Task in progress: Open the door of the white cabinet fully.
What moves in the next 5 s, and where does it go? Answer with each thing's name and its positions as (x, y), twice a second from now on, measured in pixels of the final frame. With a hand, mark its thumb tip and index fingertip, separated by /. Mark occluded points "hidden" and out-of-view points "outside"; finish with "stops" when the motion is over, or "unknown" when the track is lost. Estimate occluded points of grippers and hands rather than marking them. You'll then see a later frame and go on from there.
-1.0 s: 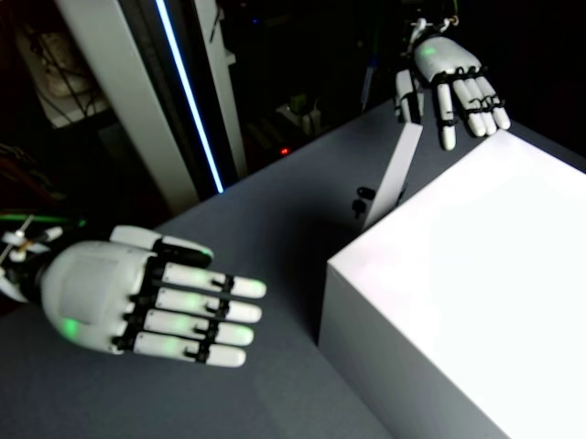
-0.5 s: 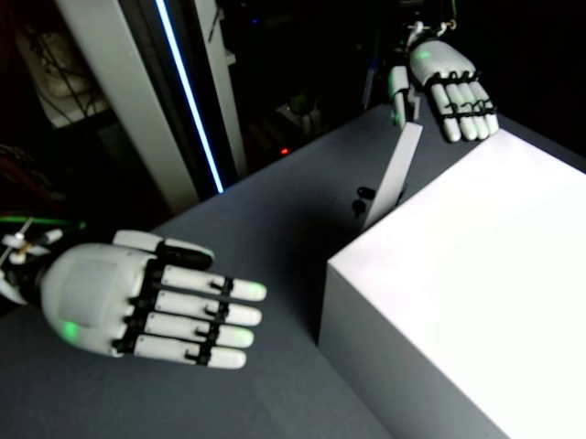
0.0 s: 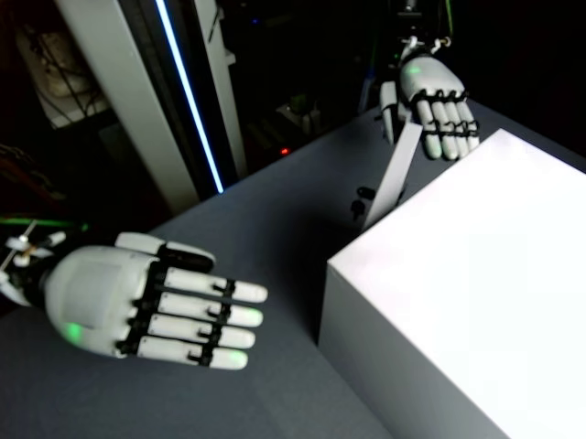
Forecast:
white cabinet door: (379, 216) (379, 216) (374, 215) (356, 214) (339, 213) (329, 212) (317, 216) (291, 228) (282, 235) (272, 242) (266, 246)
left robot hand: (213, 262)/(266, 294) (213, 262)/(266, 294) (214, 263)/(266, 295) (214, 263)/(266, 295) (214, 263)/(266, 295) (214, 264)/(266, 297) (216, 262)/(268, 296) (214, 267)/(266, 301) (214, 269)/(265, 304) stops
right robot hand: (390, 144)/(435, 157) (391, 146)/(426, 166) (384, 148)/(413, 166) (370, 150)/(387, 173) (357, 151)/(362, 180) (347, 156)/(343, 189) (328, 165)/(320, 189) (303, 169)/(288, 195) (324, 160)/(316, 189) (344, 152)/(344, 184) (356, 146)/(361, 180)

